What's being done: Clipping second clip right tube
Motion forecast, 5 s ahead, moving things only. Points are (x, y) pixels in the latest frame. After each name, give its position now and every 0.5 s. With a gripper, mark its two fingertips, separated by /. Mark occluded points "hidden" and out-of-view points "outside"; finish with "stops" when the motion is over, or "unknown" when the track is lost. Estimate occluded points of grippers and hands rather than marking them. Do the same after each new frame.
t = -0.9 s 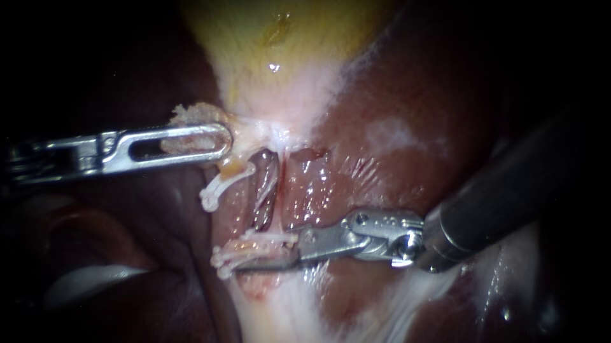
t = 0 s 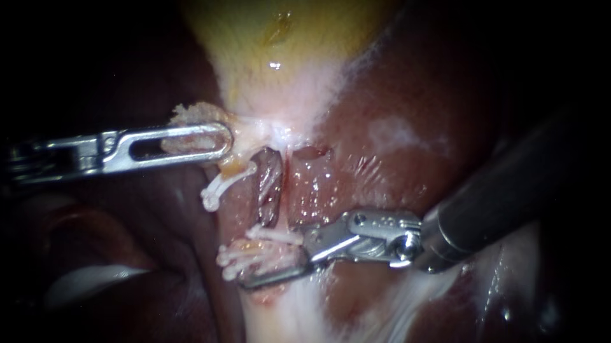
white surgical clip: hidden hidden hidden (326, 219) (323, 217) (310, 218) (302, 218) (296, 217) (290, 216) (285, 225) (284, 232)
white surgical clip: (275, 235) (279, 235) (284, 234) (288, 233) (288, 233) (289, 232) (289, 232) (288, 232) (287, 232) (283, 236) (283, 239)
right gripper: (251, 232)/(241, 283) (267, 221)/(260, 273) (284, 210)/(279, 263) (300, 199)/(298, 252) (297, 195)/(294, 247) (280, 197)/(279, 246) (272, 198)/(272, 244) (267, 198)/(266, 242) (262, 199)/(261, 240) (250, 211)/(257, 251) (247, 217)/(256, 259)

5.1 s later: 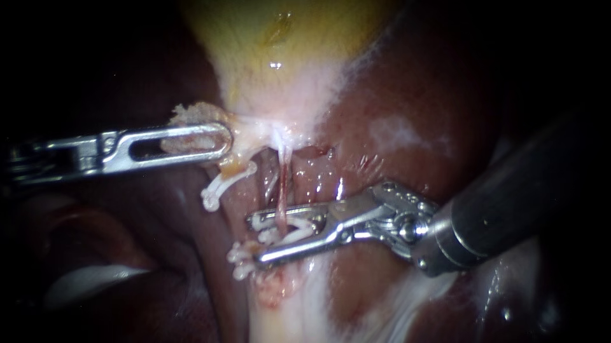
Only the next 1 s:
right gripper: (247, 218)/(256, 260) (246, 221)/(256, 262) (243, 236)/(245, 245)

